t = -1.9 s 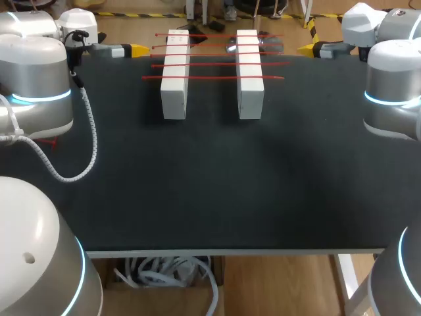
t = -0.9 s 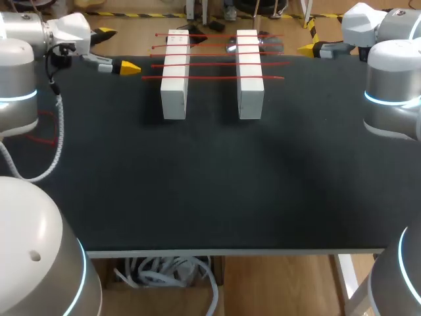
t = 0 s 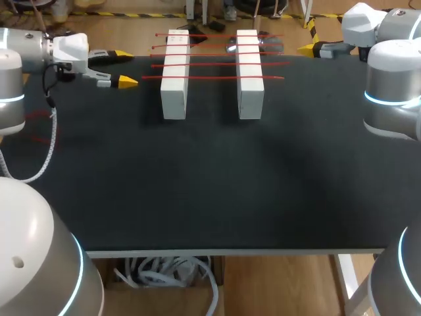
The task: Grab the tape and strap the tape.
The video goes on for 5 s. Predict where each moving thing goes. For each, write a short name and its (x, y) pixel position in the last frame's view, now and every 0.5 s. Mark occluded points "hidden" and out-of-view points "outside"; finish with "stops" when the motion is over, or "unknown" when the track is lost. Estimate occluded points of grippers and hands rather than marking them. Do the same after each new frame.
robot's left gripper: (132, 69) (135, 75) (139, 76) (141, 78) (142, 79) (142, 79) (141, 78) (141, 77) (140, 76) (136, 64) (137, 50)

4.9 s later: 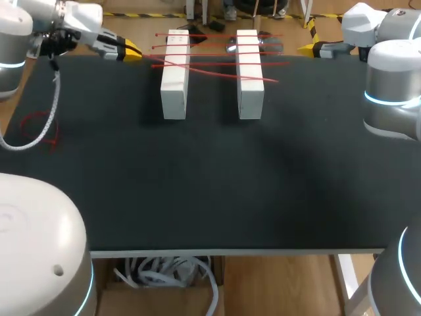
robot's left gripper: (136, 52) (138, 44) (139, 40) (140, 41) (141, 40) (140, 41) (140, 41) (140, 41) (140, 41) (141, 41) (146, 33)

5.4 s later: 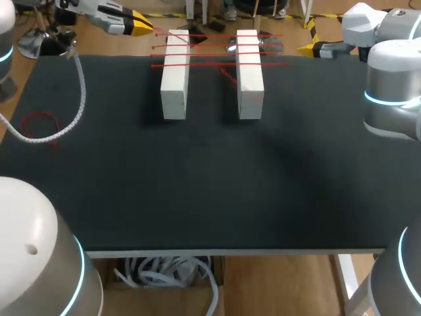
red zip tie: (209, 59) (223, 48) (231, 39) (224, 43) (225, 39) (225, 35) (226, 31) (228, 29) stops
robot's left gripper: (147, 26) (154, 22) (157, 26) (156, 26) (154, 23) (149, 25) (150, 29) stops
robot's right gripper: (319, 34) (319, 34) (319, 34) (319, 34) (319, 34) (319, 34) (319, 34) (319, 34) (320, 33) (329, 17) (338, 22)

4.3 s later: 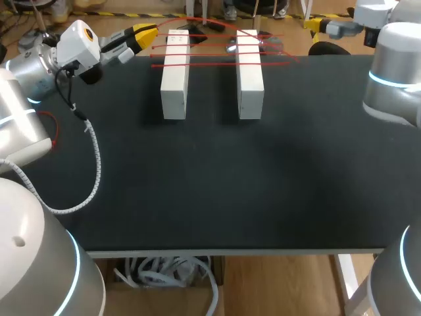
robot's right gripper: (328, 16) (334, 23) (339, 23) (339, 24) (341, 38) (329, 55) (305, 68) (293, 66) (288, 53) (285, 47) (287, 44)

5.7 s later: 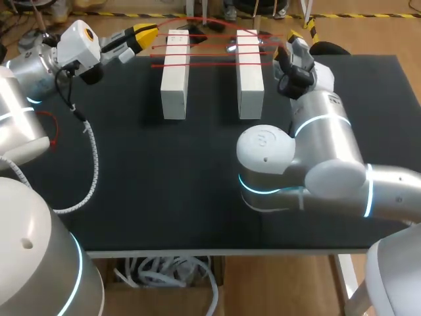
red zip tie: (231, 29) (232, 26) (233, 24) (234, 22) (234, 22) (236, 22) (234, 27) (234, 34) (232, 37) stops
robot's left gripper: (151, 29) (151, 29) (151, 29) (151, 29) (151, 29) (154, 29) (145, 10) (148, 6) (150, 4) outside outside

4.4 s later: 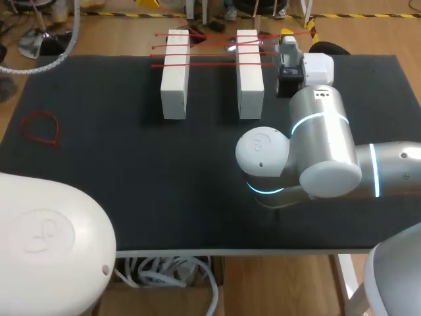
red zip tie: (232, 38) (231, 38) (231, 39) (231, 39) (231, 40) (231, 40) (229, 39) (224, 36) (219, 32) stops
robot's left gripper: outside outside outside (162, 1) (161, 4) stops
robot's right gripper: (285, 35) (285, 35) (285, 35) (285, 35) (284, 35) (284, 35) (284, 32) (282, 6) outside outside outside

